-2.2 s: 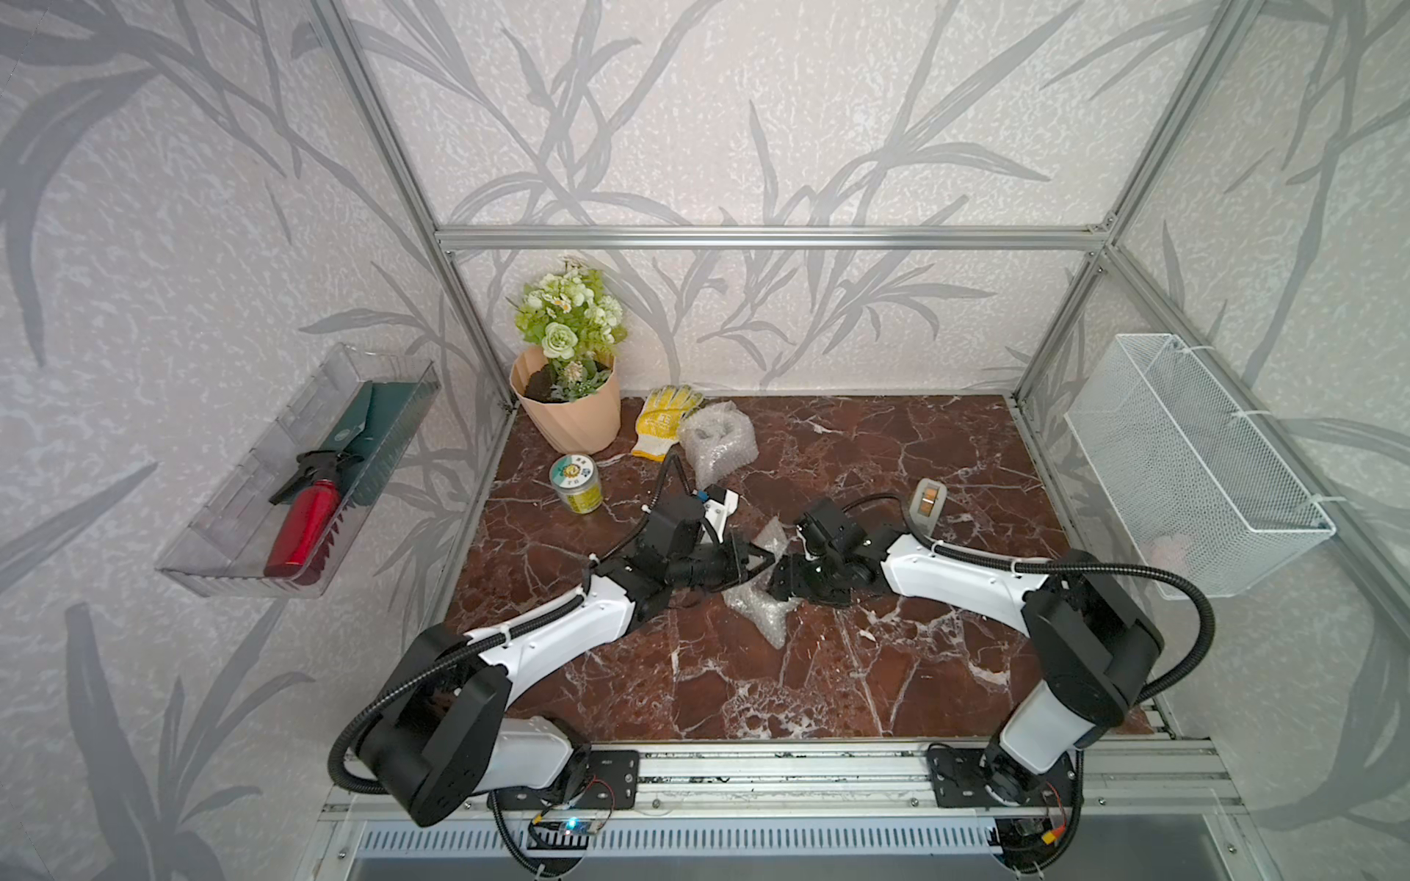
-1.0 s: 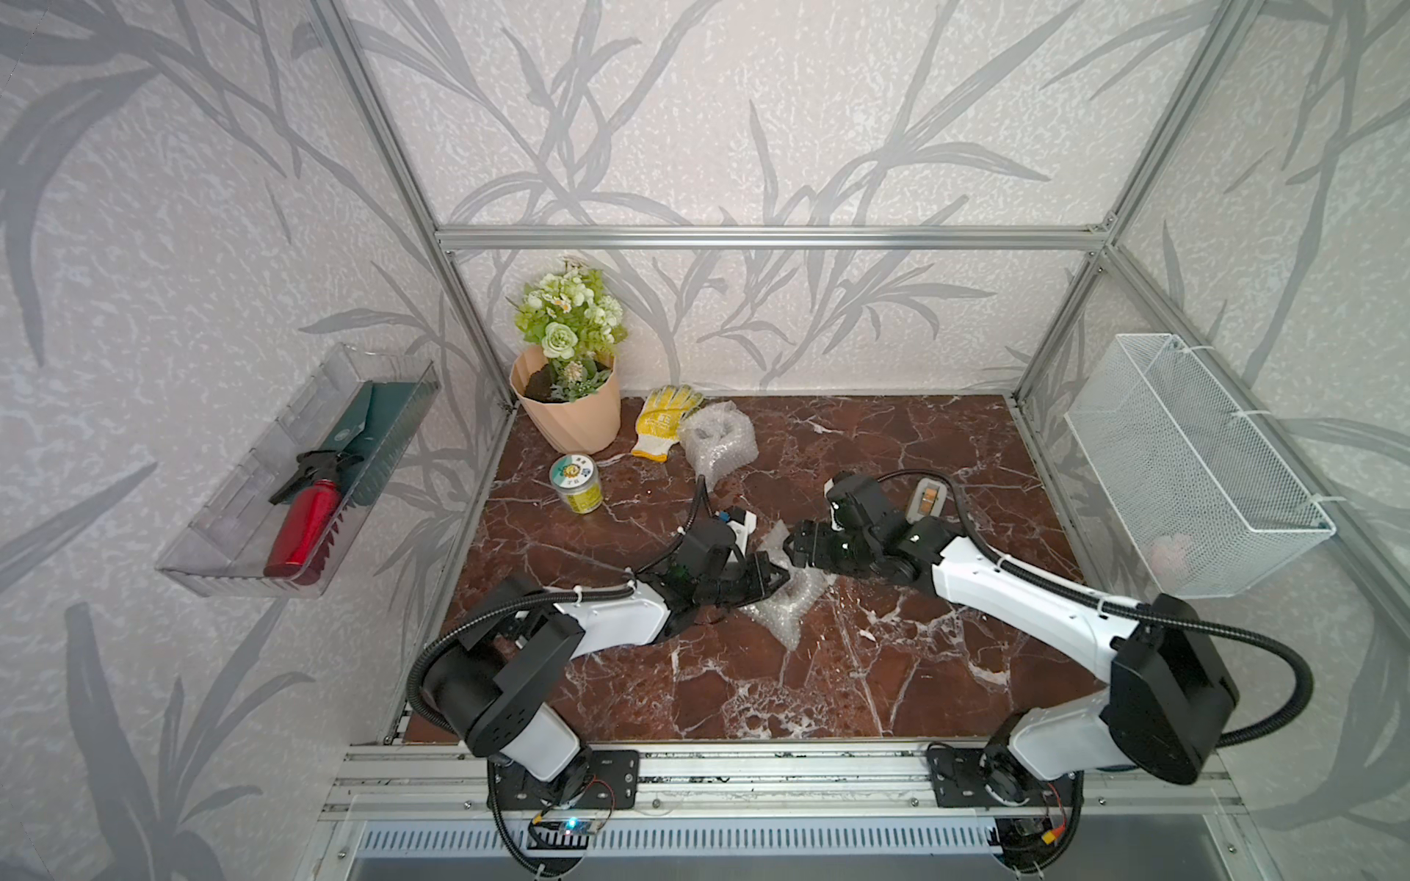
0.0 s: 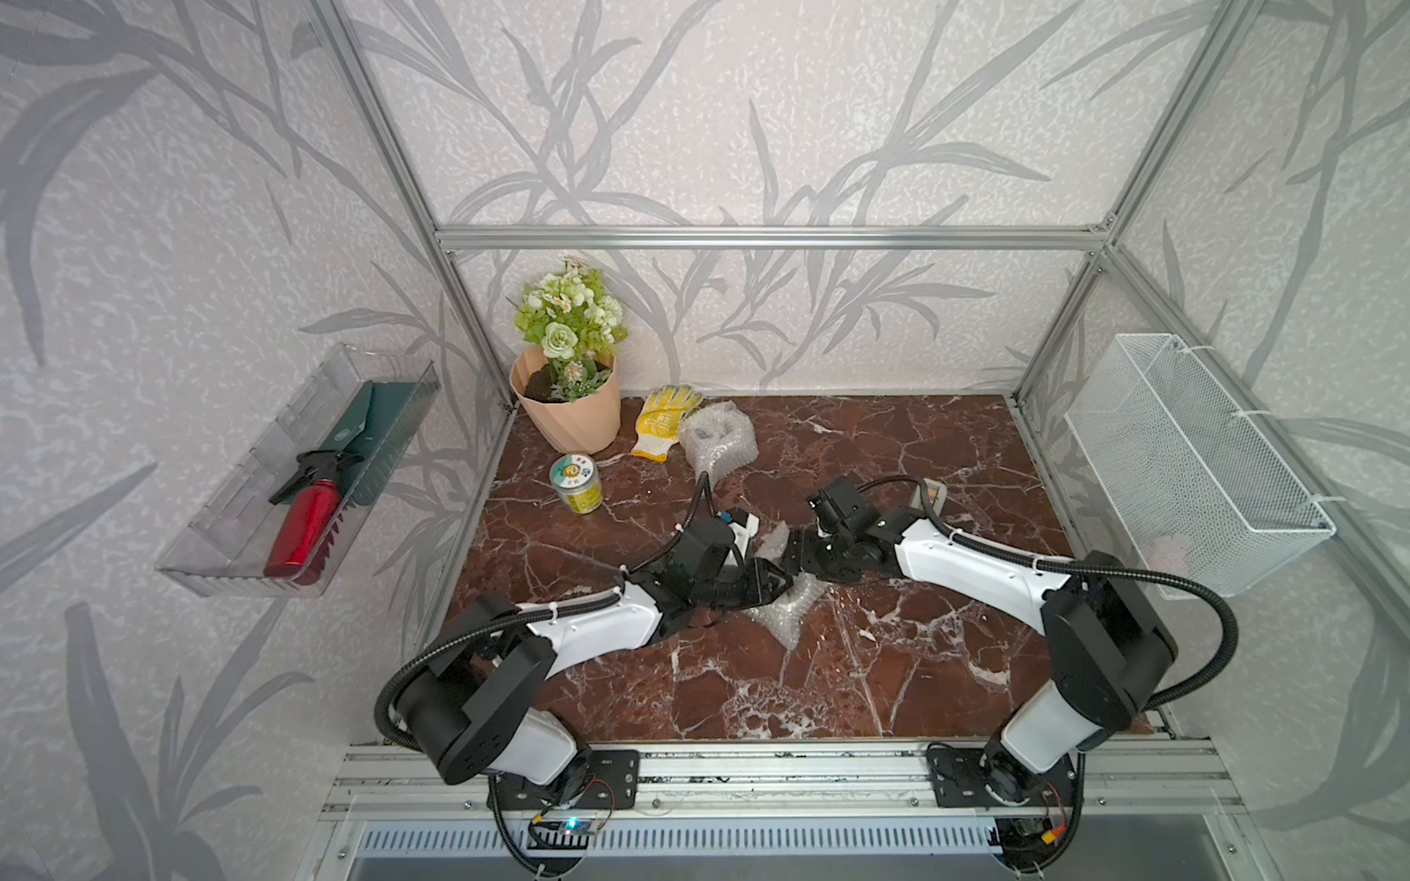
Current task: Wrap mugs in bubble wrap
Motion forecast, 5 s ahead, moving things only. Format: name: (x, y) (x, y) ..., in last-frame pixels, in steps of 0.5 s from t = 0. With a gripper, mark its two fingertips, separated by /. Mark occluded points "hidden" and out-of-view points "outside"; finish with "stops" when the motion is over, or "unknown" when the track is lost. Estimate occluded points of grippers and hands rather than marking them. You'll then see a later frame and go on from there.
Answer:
robot's left gripper: (781, 585)/(793, 582) (752, 581)/(775, 577) (722, 582)/(771, 567) (729, 596)/(769, 579) (742, 593)/(773, 580) stops
robot's right gripper: (782, 563)/(820, 572) (784, 574)/(819, 581) (783, 576)/(817, 583) (782, 577)/(817, 585) (782, 581)/(819, 589) (877, 527)/(914, 542) (921, 517)/(938, 529) (922, 509)/(936, 520) (916, 509)/(926, 519) stops

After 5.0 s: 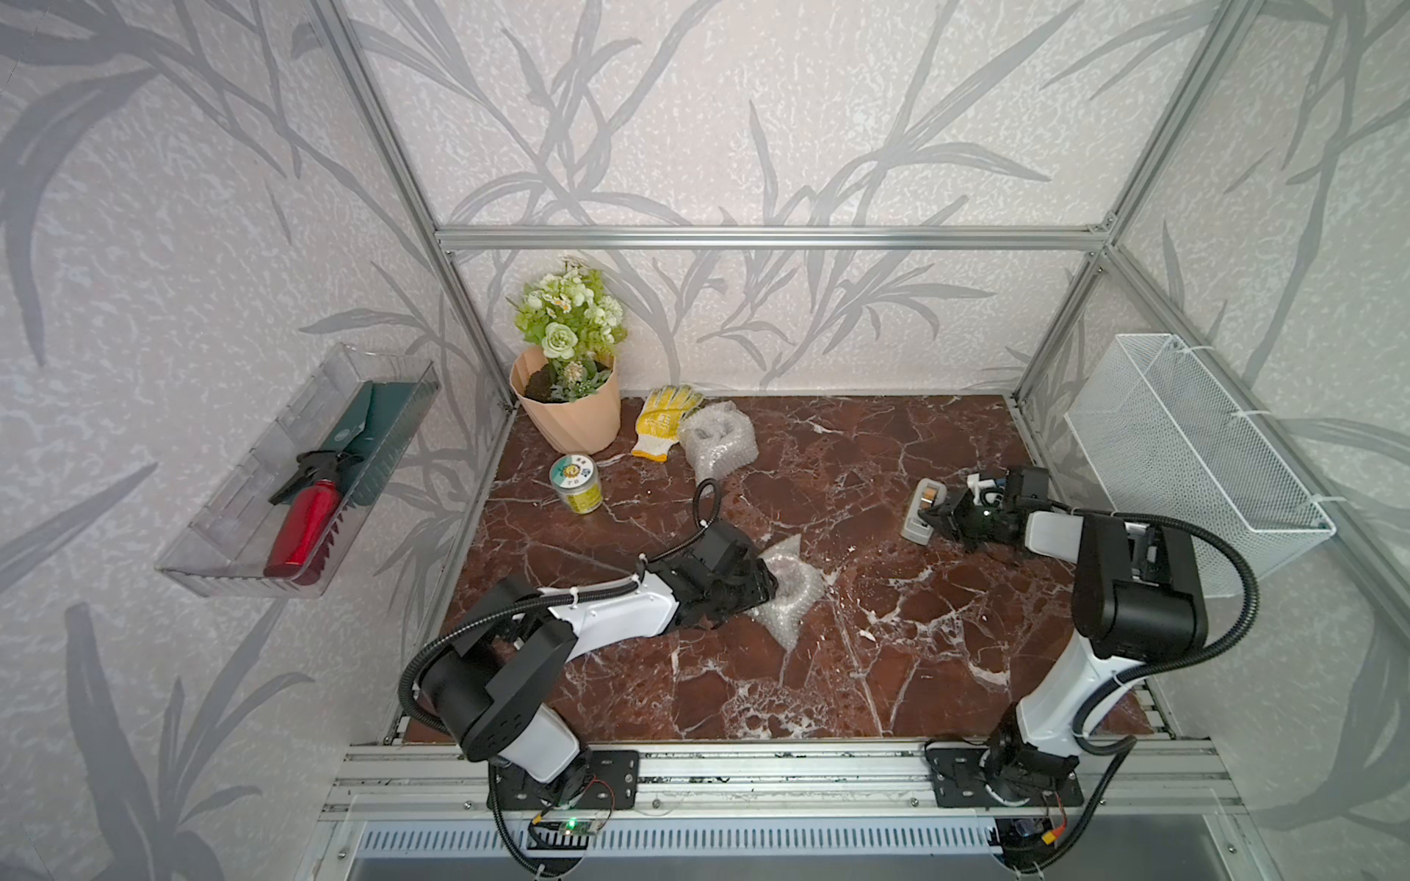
robot's right gripper: (919, 513)/(919, 514) (918, 500)/(918, 501) (918, 512)/(919, 513) (909, 542)/(909, 543) (903, 567)/(904, 568) (907, 575)/(908, 577) (911, 578)/(912, 579) (915, 579)/(916, 580) (921, 583)/(922, 584) (925, 604)/(926, 605) (892, 563)/(893, 564)

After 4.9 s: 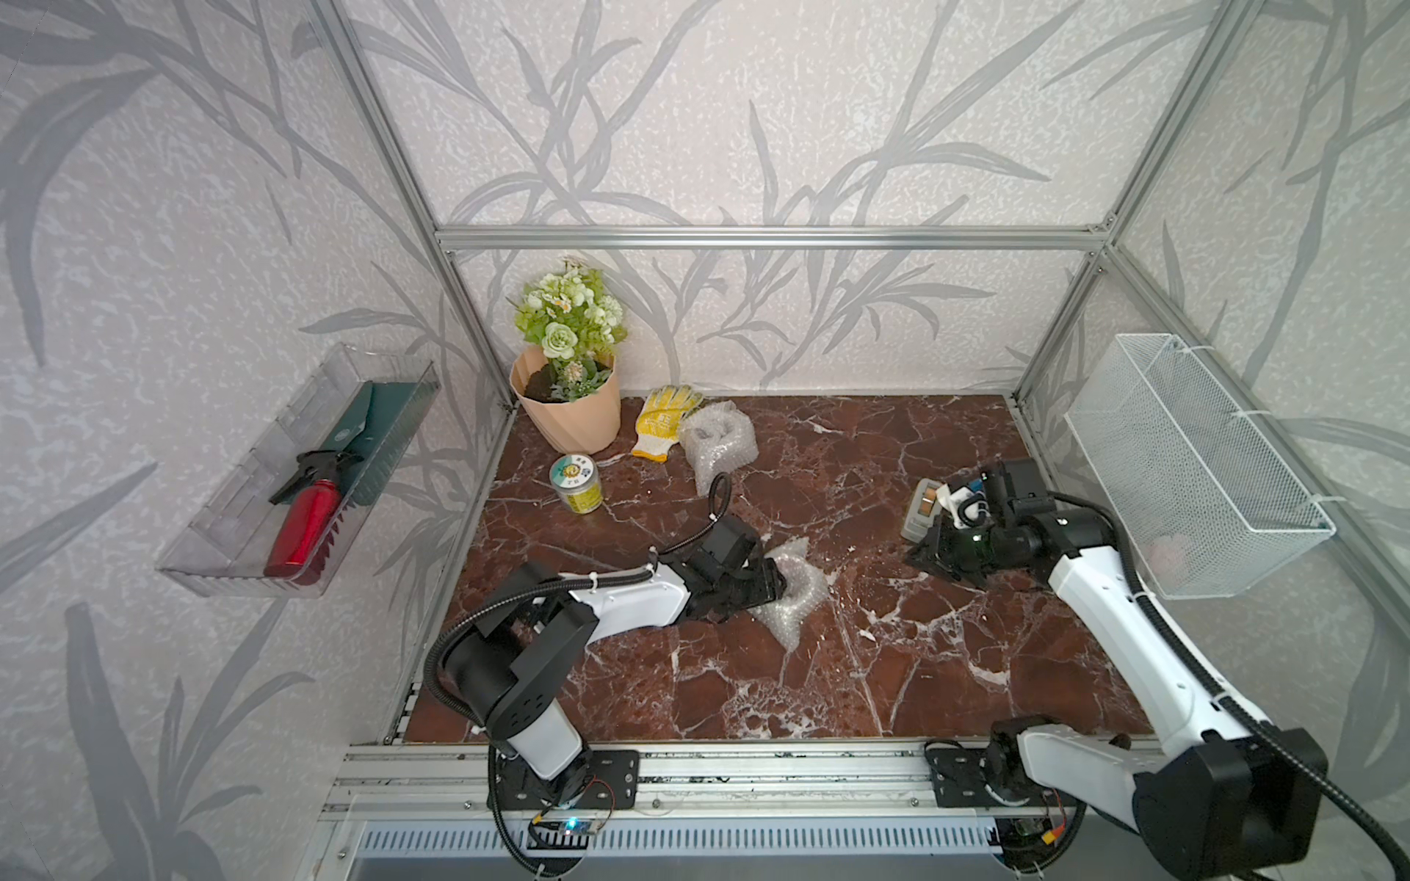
robot's right gripper: (903, 560)/(904, 560) (812, 562)/(813, 563) (782, 536)/(783, 536) (793, 580)/(794, 580) (794, 593)/(795, 593) (798, 600)/(800, 601) (798, 602)/(799, 602) (798, 600)/(803, 600) (795, 591)/(813, 589) (808, 579)/(813, 579) (795, 584)/(796, 584)

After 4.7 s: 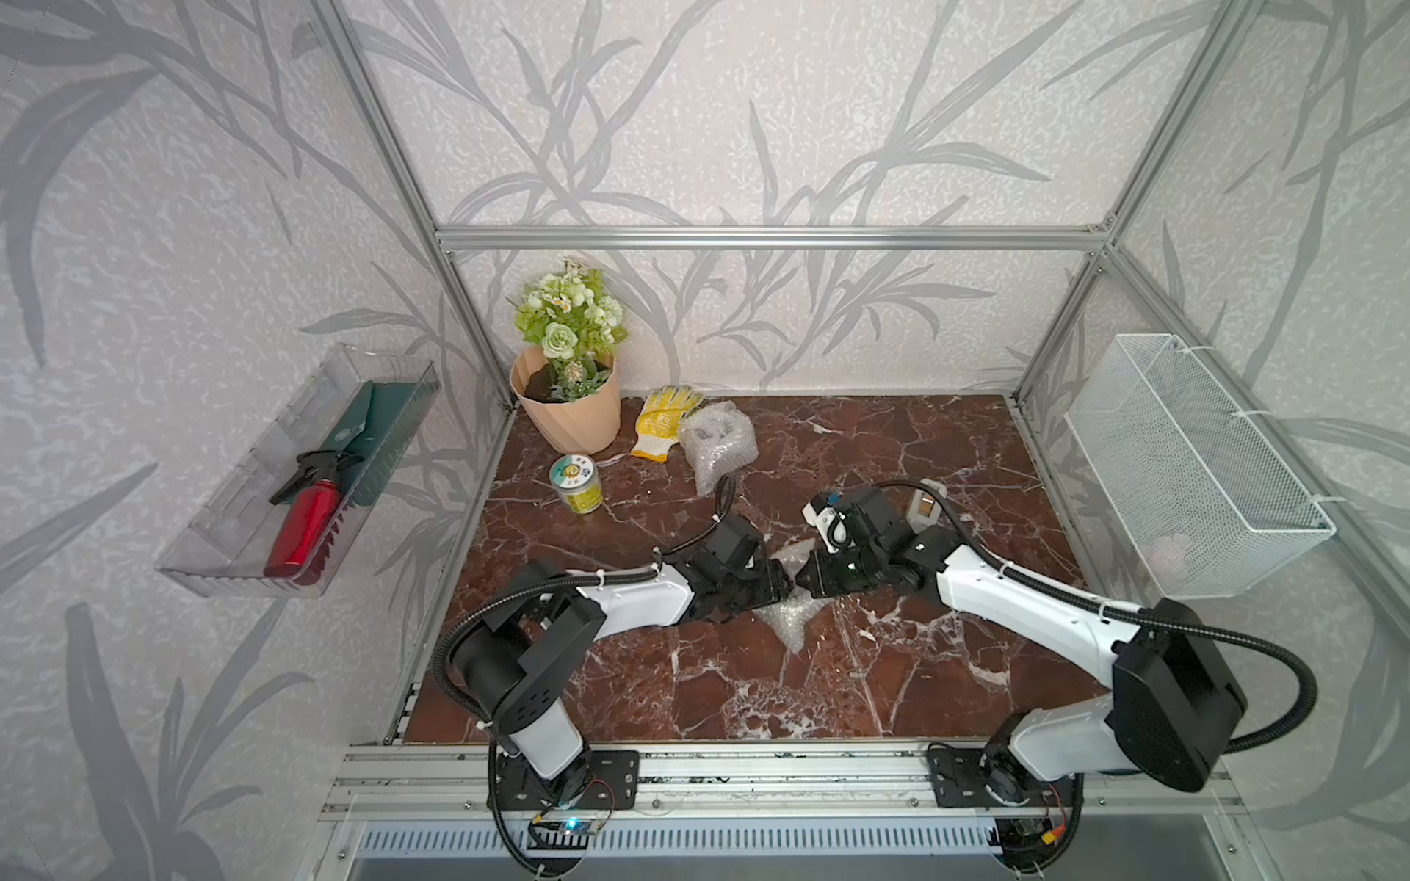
robot's left gripper: (763, 595)/(793, 587) (763, 595)/(793, 587) (764, 595)/(793, 587) (764, 594)/(793, 587) (764, 595)/(793, 587) (764, 595)/(794, 587) (764, 595)/(794, 587) (760, 596)/(795, 587) (734, 595)/(776, 586) (593, 554)/(653, 541) (536, 570)/(595, 558)
robot's right gripper: (797, 580)/(798, 580) (795, 581)/(797, 581) (795, 558)/(796, 558) (790, 556)/(792, 557) (802, 593)/(803, 593) (801, 592)/(802, 592) (803, 617)/(804, 617) (812, 610)/(814, 610) (843, 586)/(853, 586) (892, 548)/(951, 546) (927, 538)/(982, 542)

